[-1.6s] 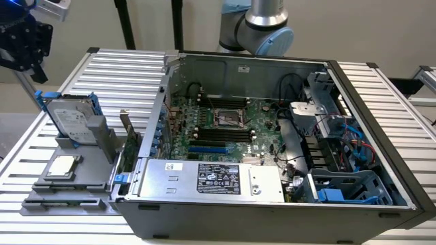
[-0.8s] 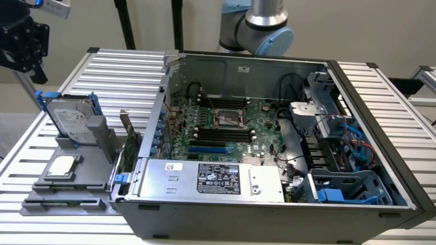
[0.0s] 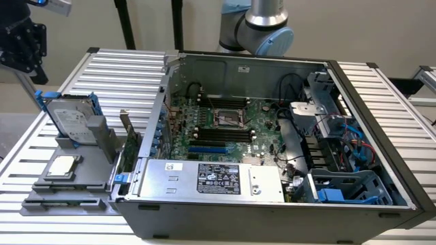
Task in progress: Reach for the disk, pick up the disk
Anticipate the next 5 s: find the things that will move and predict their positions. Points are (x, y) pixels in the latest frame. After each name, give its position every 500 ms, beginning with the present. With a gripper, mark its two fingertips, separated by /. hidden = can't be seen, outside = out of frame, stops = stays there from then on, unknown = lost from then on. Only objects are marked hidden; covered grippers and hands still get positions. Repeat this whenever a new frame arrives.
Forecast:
gripper: (42, 82)/(42, 82) (44, 82)/(44, 82) (46, 82)/(46, 82) (47, 80)/(44, 85) (51, 79)/(43, 90) (54, 81)/(44, 95) (56, 84)/(47, 98) (58, 87)/(49, 102) (60, 91)/(51, 105) (62, 94)/(53, 108) (62, 97)/(54, 111)

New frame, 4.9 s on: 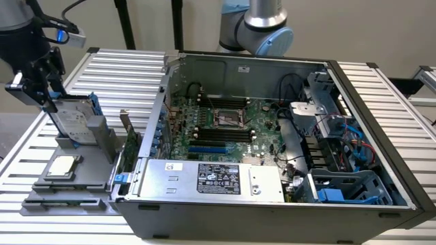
gripper: (62, 96)/(53, 111) (64, 99)/(55, 113) (64, 100)/(56, 114) (63, 100)/(55, 114) (63, 100)/(55, 114) (63, 101)/(55, 114) (63, 102)/(56, 113) (62, 104)/(58, 112) stops

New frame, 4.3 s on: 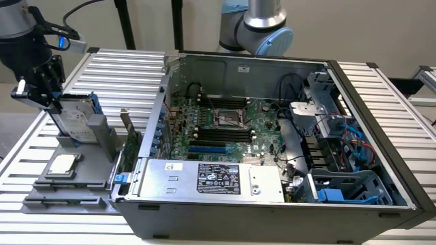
hard disk in blue caddy: (77, 118) (76, 118) (76, 119) (76, 119) (76, 118) (76, 118) (75, 116) (74, 113) (72, 110) (71, 106) (69, 99)
gripper: (62, 105)/(58, 112) (61, 106)/(57, 114) (61, 107)/(56, 114) (61, 106)/(57, 114) (61, 106)/(57, 113) (61, 106)/(57, 113) (61, 106)/(57, 113) (61, 104)/(56, 112) (59, 100)/(54, 107) (55, 92)/(51, 100) (52, 84)/(47, 91)

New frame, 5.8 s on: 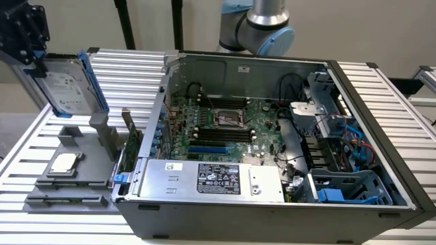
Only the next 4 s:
hard disk in blue caddy: (67, 84) (69, 75) (73, 66) (79, 55) (87, 46) (95, 36) (108, 37) (121, 38) (134, 39)
gripper: (48, 68)/(42, 76) (48, 58)/(43, 66) (53, 47)/(47, 55) (58, 36)/(53, 43) (65, 23)/(60, 31) (74, 13)/(69, 20) (86, 8)/(81, 15) (99, 10)/(95, 18) (113, 13)/(109, 21)

